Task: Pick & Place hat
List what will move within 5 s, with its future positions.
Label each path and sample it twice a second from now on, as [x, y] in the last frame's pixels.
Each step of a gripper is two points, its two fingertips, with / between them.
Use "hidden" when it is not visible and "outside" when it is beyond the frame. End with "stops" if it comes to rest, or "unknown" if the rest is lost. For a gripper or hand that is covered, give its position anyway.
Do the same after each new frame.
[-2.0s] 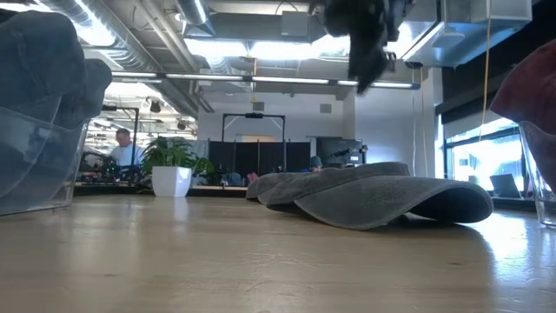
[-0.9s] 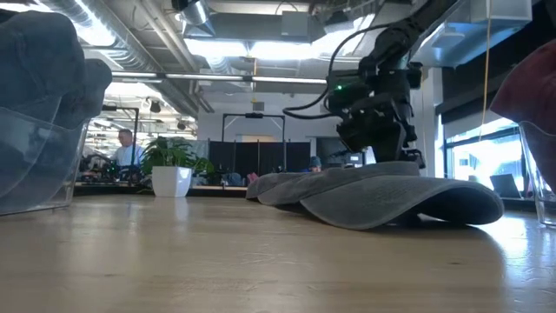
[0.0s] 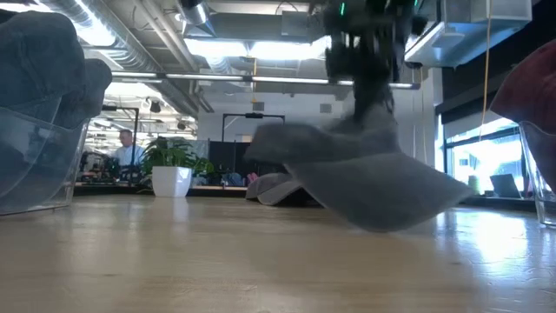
gray baseball cap: [362, 168] [319, 76] [328, 68] [326, 64] [322, 60] [317, 56] hidden hidden hidden hidden hidden
robot's left gripper: outside outside [295, 3]/outside outside outside [296, 13]/outside outside outside outside outside outside
robot's right gripper: [359, 121]/[359, 121] [328, 0]/[328, 0] outside outside outside outside outside outside/[353, 6] [373, 12]/[375, 25] stops

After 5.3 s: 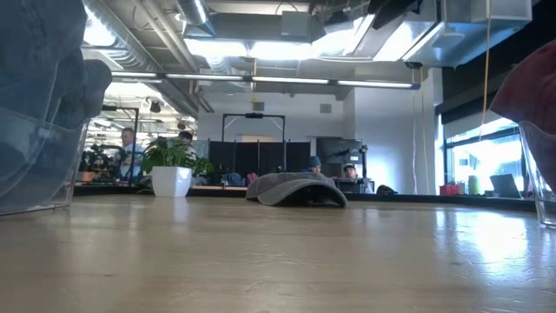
gray baseball cap: [296, 190] [296, 190] [296, 190] [296, 190] [296, 190] [296, 190] [296, 190] [303, 191] [309, 193] [314, 195] [314, 195]
robot's left gripper: outside outside outside [24, 23]/[18, 8] [88, 35]/[92, 25] outside [293, 104]/[303, 98] [289, 164]/[300, 163] [301, 187]/[311, 185] [309, 168]/[320, 164] [295, 67]/[302, 56]
robot's right gripper: [370, 10]/[376, 25] [371, 11]/[375, 25] [373, 11]/[375, 25] [373, 10]/[375, 24] [378, 13]/[378, 26] [379, 8]/[378, 23] [357, 39]/[359, 52] [346, 80]/[353, 90] [351, 87]/[358, 98] [370, 108]/[375, 124] [368, 146]/[376, 164]

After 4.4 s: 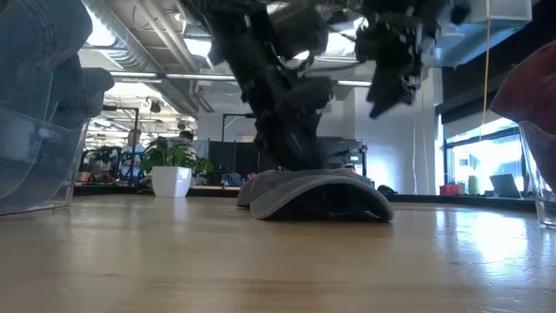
gray baseball cap: [314, 195] [314, 195] [313, 195] [309, 190] [301, 167] [340, 95] [364, 41] [386, 13] [349, 3] stops
robot's left gripper: [308, 183]/[319, 179] [298, 83]/[306, 73] [276, 52]/[282, 39] [275, 52]/[281, 39] [276, 52]/[281, 38] [277, 15]/outside outside outside outside outside outside
robot's right gripper: [366, 96]/[370, 111] [370, 140]/[378, 159] [362, 173]/[372, 190] [352, 172]/[356, 186] [345, 129]/[345, 129] [352, 30]/[352, 31] outside outside outside outside outside

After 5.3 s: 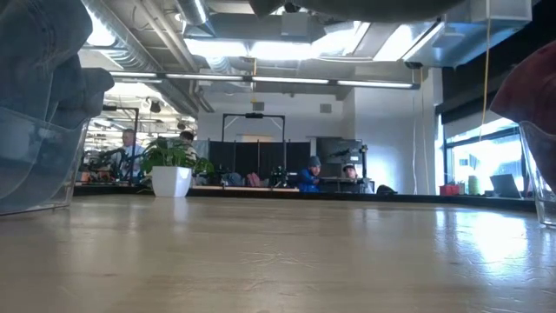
gray baseball cap: [352, 2] [304, 9] hidden [13, 17] [14, 20] [14, 21] [14, 21] [16, 24] [19, 29] stops

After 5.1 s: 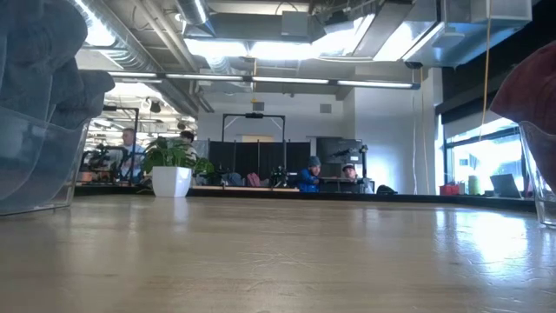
robot's left gripper: outside outside outside outside outside outside [168, 2]/outside [159, 43]/[147, 16] [157, 68]/[147, 43] [160, 73]/[152, 51] [160, 74]/[154, 53]
robot's right gripper: outside outside outside outside outside outside outside/[440, 10] [457, 8]/[447, 27] [460, 12]/[450, 31] [451, 37]/[444, 53] [443, 51]/[437, 65]

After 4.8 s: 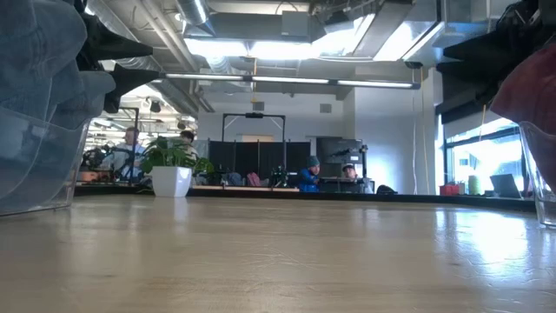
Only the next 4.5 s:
robot's left gripper: [160, 74]/[154, 53] [160, 74]/[154, 53] [160, 81]/[154, 60] [158, 98]/[155, 82] stops
robot's right gripper: [445, 49]/[438, 64] [441, 56]/[435, 70] [441, 66]/[435, 78] stops

